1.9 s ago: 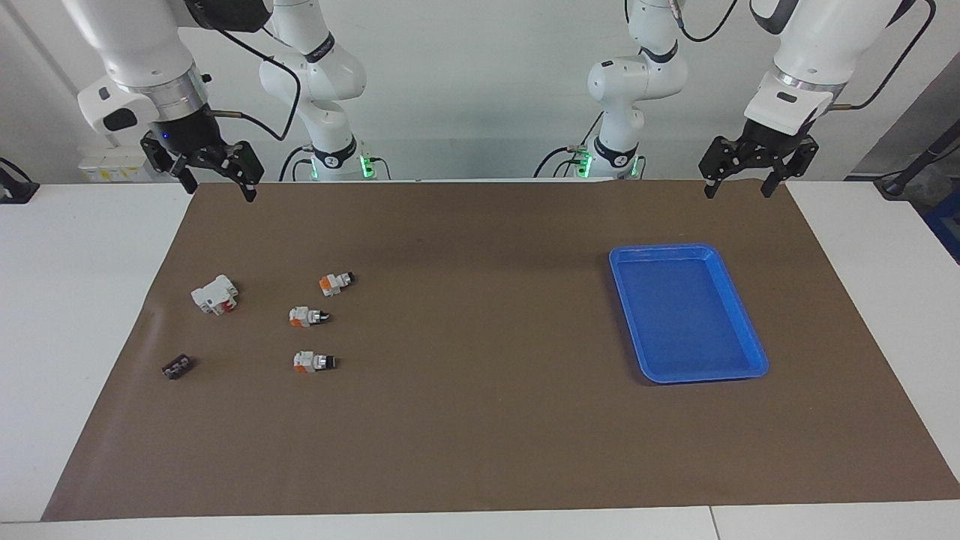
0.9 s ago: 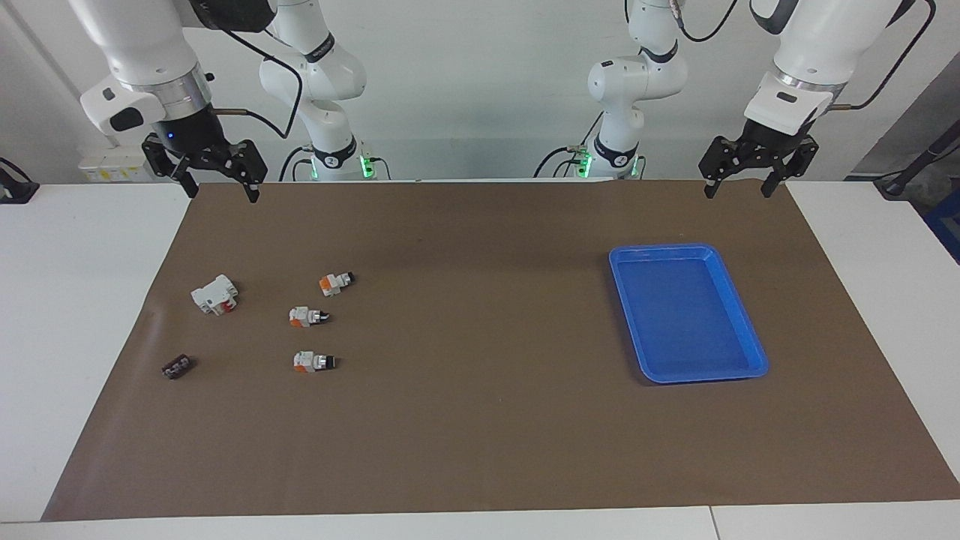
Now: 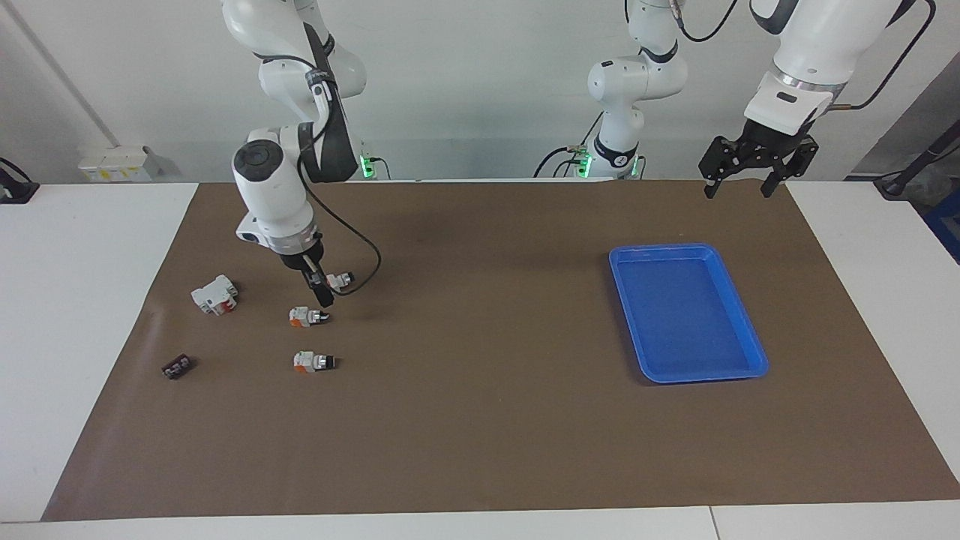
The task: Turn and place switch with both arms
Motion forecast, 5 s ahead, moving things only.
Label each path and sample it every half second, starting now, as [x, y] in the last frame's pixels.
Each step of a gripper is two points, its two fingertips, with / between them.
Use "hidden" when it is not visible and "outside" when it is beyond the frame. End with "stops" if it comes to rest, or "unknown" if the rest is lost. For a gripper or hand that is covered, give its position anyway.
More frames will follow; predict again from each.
small white and orange switch with black knob: [336, 282] [336, 282] [336, 282] [345, 279] [380, 268] [444, 244] [504, 230] [521, 226] [528, 225] stops
robot's left gripper: [712, 195]/[765, 193] [712, 195]/[765, 193] [711, 194]/[764, 193] [712, 193]/[765, 191] [715, 193]/[767, 191] [673, 191]/[714, 193] [597, 183]/[620, 180] [549, 195]/[564, 188] [536, 205]/[549, 200] [535, 206]/[546, 204] [539, 218]/[548, 216]
robot's right gripper: [310, 273]/[327, 303] [329, 271]/[342, 302] [327, 270]/[338, 299] [331, 280]/[335, 293] [368, 268]/[371, 282] [443, 243]/[444, 259] [503, 227]/[502, 244] [520, 223]/[519, 240] stops

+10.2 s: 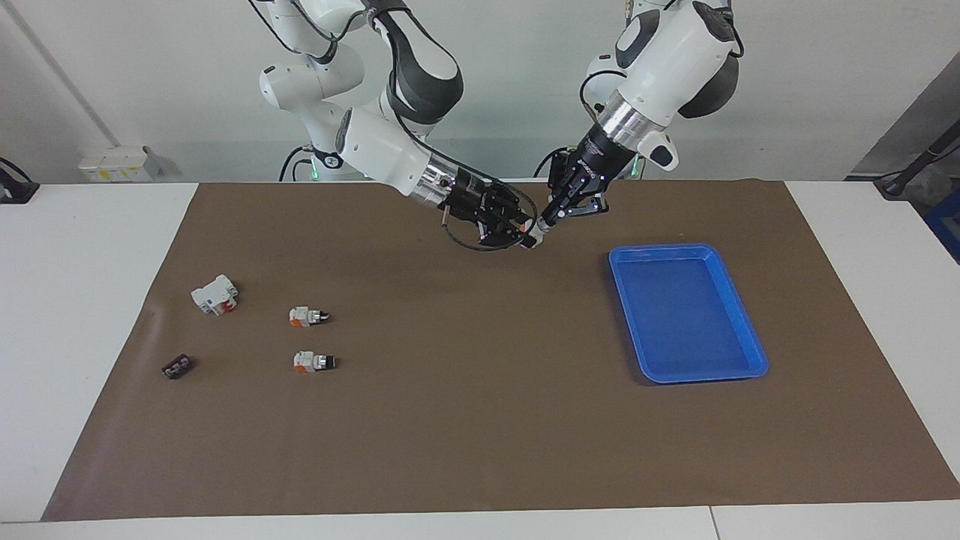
small white and orange switch with black knob: [538, 229] [541, 229] [553, 244] [578, 254] [619, 256] [654, 252] [679, 259] [686, 270] [696, 272] stops
robot's left gripper: [551, 223]/[548, 218] [554, 224]/[550, 220] [567, 231]/[563, 227] [593, 242]/[589, 238] [631, 245]/[630, 241] [662, 242]/[665, 239] [686, 248]/[690, 247] [693, 261]/[698, 261] [704, 262]/[710, 263] [702, 240]/[742, 248] [664, 215]/[708, 217]
robot's right gripper: [535, 227]/[534, 243] [537, 228]/[536, 244] [534, 227]/[533, 245] [493, 225]/[492, 257] [403, 262]/[427, 281] [322, 266]/[357, 280] [253, 249]/[294, 260] [188, 214]/[237, 222] [195, 210]/[246, 217] [202, 198]/[252, 205] [193, 185]/[244, 192]

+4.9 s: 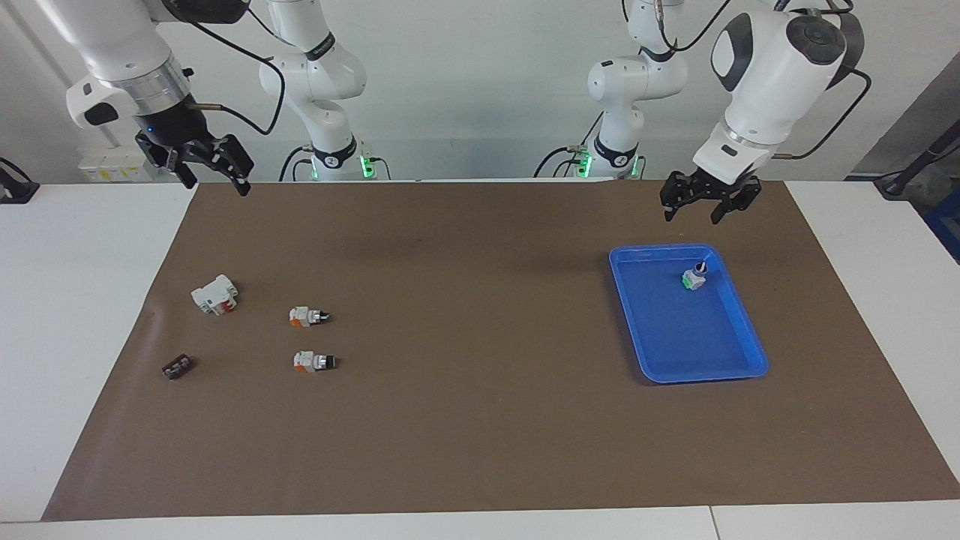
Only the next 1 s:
robot's left gripper: [670, 218]/[713, 220] [668, 180]/[714, 182] [673, 195]/[723, 193]

